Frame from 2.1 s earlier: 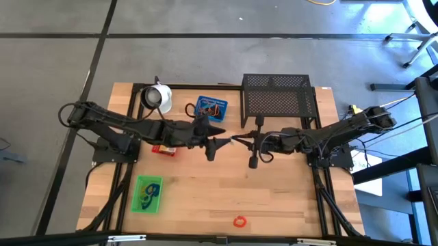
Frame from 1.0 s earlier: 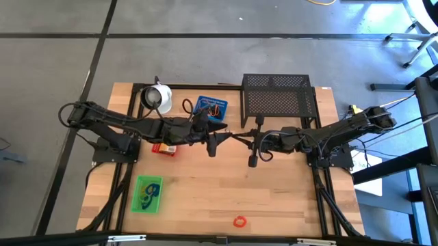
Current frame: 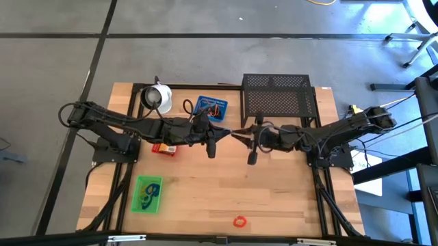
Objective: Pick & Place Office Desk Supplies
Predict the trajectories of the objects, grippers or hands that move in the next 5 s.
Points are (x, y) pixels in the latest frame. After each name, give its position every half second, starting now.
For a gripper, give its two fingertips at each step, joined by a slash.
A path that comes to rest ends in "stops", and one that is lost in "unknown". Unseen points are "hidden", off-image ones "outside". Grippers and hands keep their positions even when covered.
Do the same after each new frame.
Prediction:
small light blue item: (230, 133) hidden hidden hidden hidden (213, 105) stops
robot's left gripper: (230, 131)/(230, 131) (230, 130)/(230, 130) (224, 114)/(224, 115) (206, 102)/(206, 102) (207, 103)/(207, 103) (204, 99)/(209, 101) (216, 116)/(221, 121) (215, 142)/(220, 146) (212, 146)/(217, 151) stops
robot's right gripper: (231, 134)/(232, 131) (232, 141)/(234, 127) (244, 141)/(248, 127) (244, 142)/(249, 129) (244, 142)/(249, 130) (247, 155)/(248, 143) (254, 189)/(247, 175) (249, 214)/(238, 202) (243, 223)/(231, 213) (240, 218)/(230, 206) (238, 213)/(231, 201)

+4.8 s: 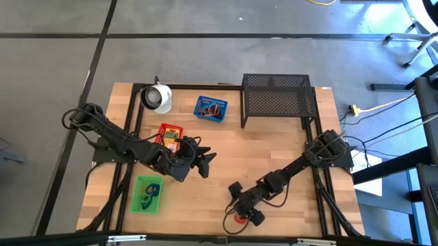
red coiled cable: (240, 218) (239, 209) (238, 195) (237, 171) (233, 152) (229, 140) (229, 134) (228, 130) (228, 128) (229, 128) (224, 129)
robot's left gripper: (211, 149)/(216, 154) (211, 149)/(216, 154) (210, 146)/(215, 151) (209, 143)/(214, 148) (217, 148)/(221, 156) (222, 135)/(227, 146) (222, 130)/(227, 142) (227, 121)/(231, 132) (229, 127)/(229, 128) (229, 127)/(229, 128) (225, 127)/(225, 127)
robot's right gripper: (239, 214)/(231, 201) (237, 205)/(233, 199) (236, 194)/(236, 194) (235, 168)/(235, 168) (232, 142)/(232, 141) (229, 133)/(229, 132) (230, 125)/(230, 125) (230, 125)/(230, 124) (230, 125)/(230, 124) (230, 131)/(232, 123) (244, 147)/(245, 130)

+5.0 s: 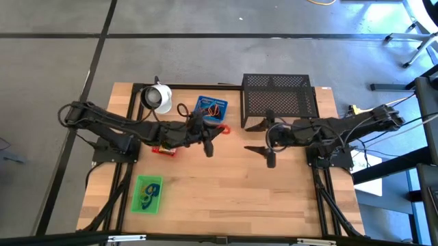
red coiled cable: (224, 129) hidden hidden hidden (150, 186) stops
red basket with yellow multimeter: (168, 139) (168, 139) (168, 139) (168, 139) (168, 139) (168, 139) (168, 140) (168, 143) (198, 144) (217, 144) (222, 143)
robot's left gripper: (225, 127)/(225, 127) (170, 166)/(171, 167) (146, 184)/(146, 185) (146, 186)/(148, 188) (149, 184)/(154, 191) (164, 157)/(163, 165) (158, 150)/(157, 157) (162, 158)/(162, 159) (186, 162)/(186, 162) (219, 159)/(219, 159) (221, 156)/(221, 156)
robot's right gripper: (244, 147)/(245, 130) (252, 155)/(252, 140) (252, 153)/(252, 138) (252, 152)/(252, 137) (252, 152)/(252, 137) (252, 152)/(252, 137) (251, 150)/(253, 135) (251, 148)/(253, 133) (251, 148)/(253, 134) (253, 151)/(255, 138) (253, 151)/(256, 138)

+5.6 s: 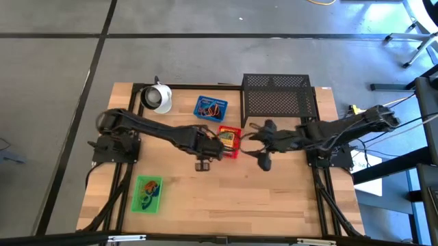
red basket with yellow multimeter: (228, 142) (227, 141) (227, 141) (228, 142) (230, 135) (252, 120) (280, 105) (294, 97) (300, 93) (305, 92) (308, 93)
robot's left gripper: (209, 146)/(209, 151) (181, 137)/(184, 140) (180, 136)/(183, 140) (184, 137)/(187, 140) (184, 133)/(187, 136) (184, 132)/(187, 135) (185, 119)/(188, 122) (182, 102)/(185, 105) (178, 93)/(181, 96) stops
robot's right gripper: (247, 152)/(250, 139) (226, 163)/(228, 150) (226, 163)/(228, 151) (227, 159)/(227, 156) (229, 153)/(229, 153) (249, 138)/(249, 138) (279, 118)/(279, 118) (291, 113)/(292, 113) (300, 107)/(300, 106) (302, 107)/(303, 103) (300, 107)/(303, 100)

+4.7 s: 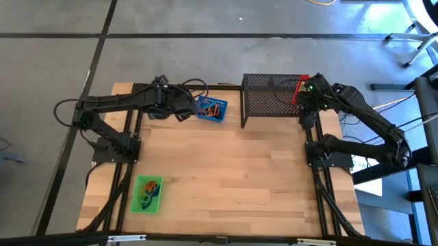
robot's left gripper: (176, 90)/(179, 94) (178, 94)/(180, 97) (181, 92)/(183, 96) (181, 92)/(183, 96) (181, 92)/(183, 96) (181, 92)/(183, 96) (181, 92)/(183, 96) (186, 97)/(188, 101) (213, 113)/(212, 117) (216, 117)/(216, 121) (216, 123)/(215, 124)
robot's right gripper: (300, 109)/(302, 103) (300, 99)/(305, 93) (298, 83)/(306, 84) (292, 85)/(301, 85) (292, 86)/(299, 86) (293, 88)/(296, 88) (292, 89)/(294, 88) (289, 78)/(298, 77) (280, 76)/(289, 73) (276, 79)/(285, 76) (276, 79)/(285, 76)

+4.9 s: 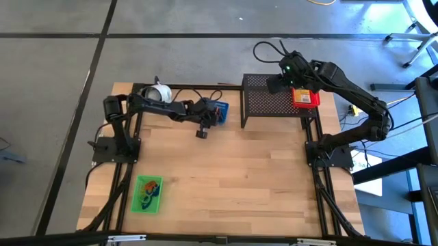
blue basket with wires: (212, 111) (218, 124) (217, 144) (217, 156) (217, 156) (218, 156) stops
robot's left gripper: (216, 121)/(216, 123) (217, 136)/(217, 136) (213, 160)/(212, 160) (211, 168)/(210, 170) (215, 158)/(212, 163) (210, 152)/(211, 157) (206, 164)/(207, 168) stops
robot's right gripper: (276, 79)/(285, 76) (276, 79)/(285, 76) (272, 85)/(279, 81) (268, 89)/(276, 85) (265, 96)/(271, 90) (255, 123)/(257, 114) (244, 165)/(239, 156) (235, 170)/(231, 162) (233, 170)/(229, 162) (231, 162)/(230, 162) (229, 165)/(229, 164)

